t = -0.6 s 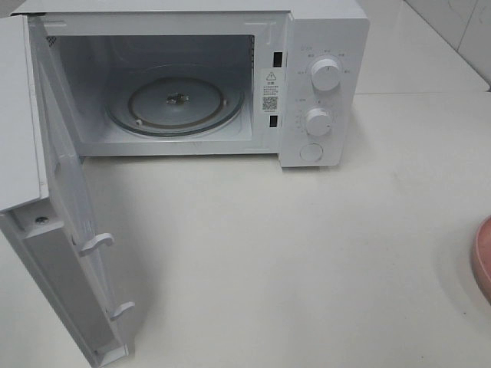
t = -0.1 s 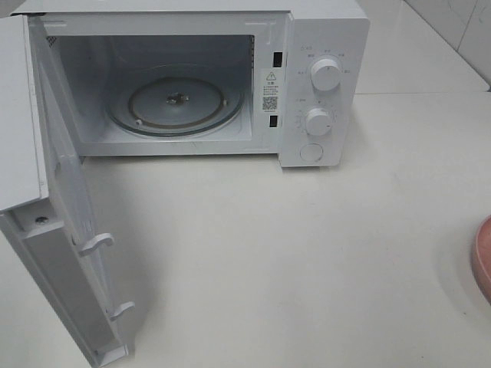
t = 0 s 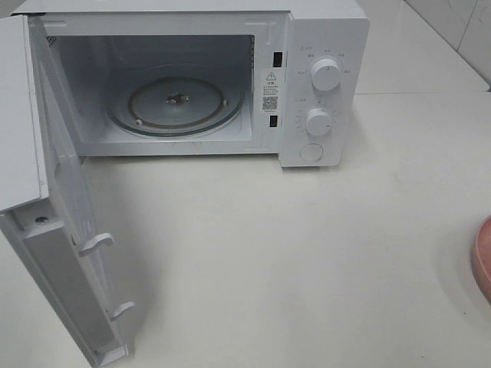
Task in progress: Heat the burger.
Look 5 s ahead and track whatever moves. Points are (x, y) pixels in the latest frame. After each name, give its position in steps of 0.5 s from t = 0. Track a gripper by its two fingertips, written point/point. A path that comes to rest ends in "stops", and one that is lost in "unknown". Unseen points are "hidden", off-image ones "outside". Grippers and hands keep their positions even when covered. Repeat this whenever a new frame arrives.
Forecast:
white microwave door: (55, 188) (55, 188) (55, 188) (55, 188) (82, 172) (126, 145) (143, 125) (149, 107) (152, 98) (152, 97) (152, 93)
black robot gripper: outside outside outside outside outside (91, 147)/(90, 202) (134, 131)/(139, 182) (192, 110)/(206, 153) (240, 89)/(261, 127) (274, 80)/(298, 115) (289, 77)/(314, 111)

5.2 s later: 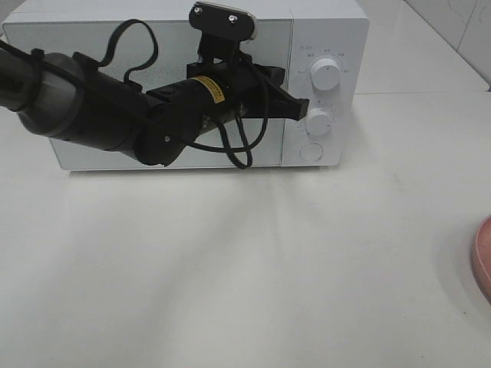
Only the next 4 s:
black robot gripper: (283, 75)/(307, 107) (278, 101)/(307, 131) (246, 171)/(292, 206) (166, 206)/(235, 245) (63, 187)/(117, 219) (0, 173)/(30, 197) outside outside outside

